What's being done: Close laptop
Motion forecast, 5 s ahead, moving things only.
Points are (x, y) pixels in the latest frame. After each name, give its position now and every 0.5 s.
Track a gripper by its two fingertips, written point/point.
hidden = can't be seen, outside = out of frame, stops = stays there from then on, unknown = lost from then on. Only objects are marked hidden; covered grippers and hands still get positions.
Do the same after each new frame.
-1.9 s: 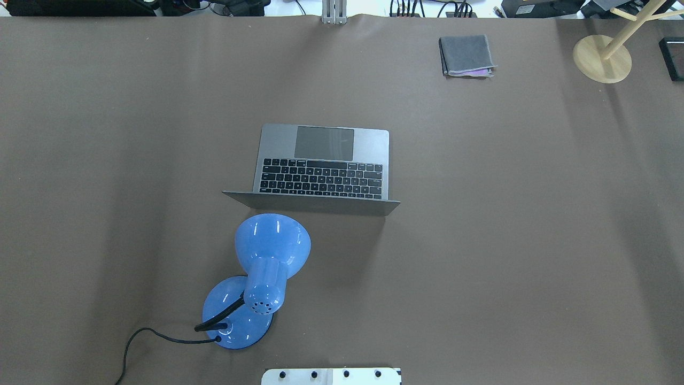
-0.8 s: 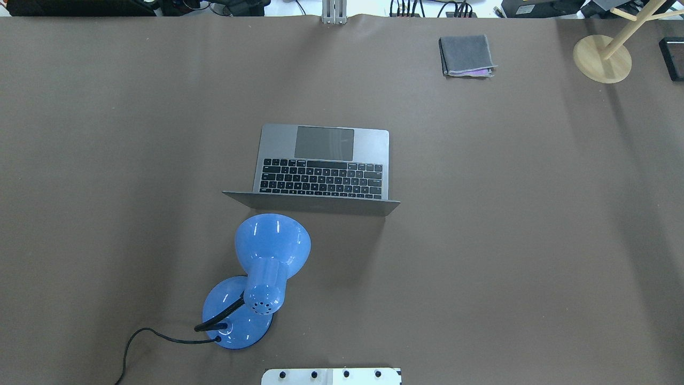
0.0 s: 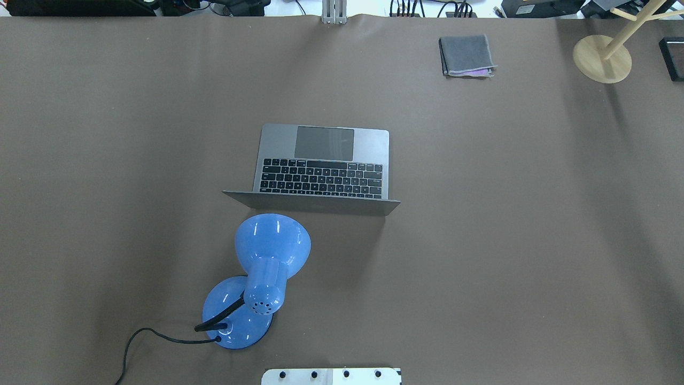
robot's left gripper: outside outside (8, 148)/(25, 161) (104, 188)/(124, 199) (166, 215)/(175, 219) (209, 229)/(209, 229) (238, 225)/(238, 225) (245, 221)/(245, 221) (240, 209)/(240, 209) (236, 191)/(236, 191) (242, 173)/(242, 173)
robot's right gripper: outside (652, 174)/(683, 169) (550, 198)/(581, 198) (488, 238)/(516, 239) (446, 254)/(454, 255) (403, 249)/(403, 249) (387, 246)/(387, 246) (377, 234)/(377, 234) (378, 217)/(378, 217) (375, 208)/(375, 208) (378, 187)/(378, 187)

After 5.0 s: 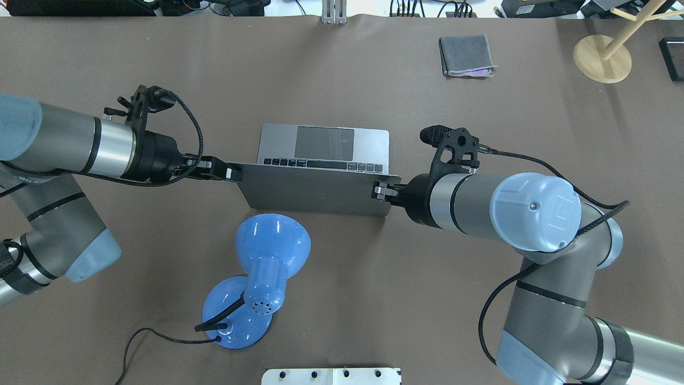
robot's left gripper: (242, 173)/(242, 173) (247, 150)/(247, 150) (257, 130)/(257, 130) (262, 133)/(262, 133) (262, 134)/(262, 134) (259, 134)/(261, 134) (182, 122)/(211, 125) (47, 109)/(84, 122) outside outside outside
robot's right gripper: (378, 187)/(378, 187) (377, 159)/(377, 159) (378, 145)/(378, 145) (382, 144)/(382, 144) (379, 146)/(379, 146) (380, 142)/(381, 142) (419, 138)/(442, 142) (523, 157)/(569, 156) (657, 179)/outside outside outside

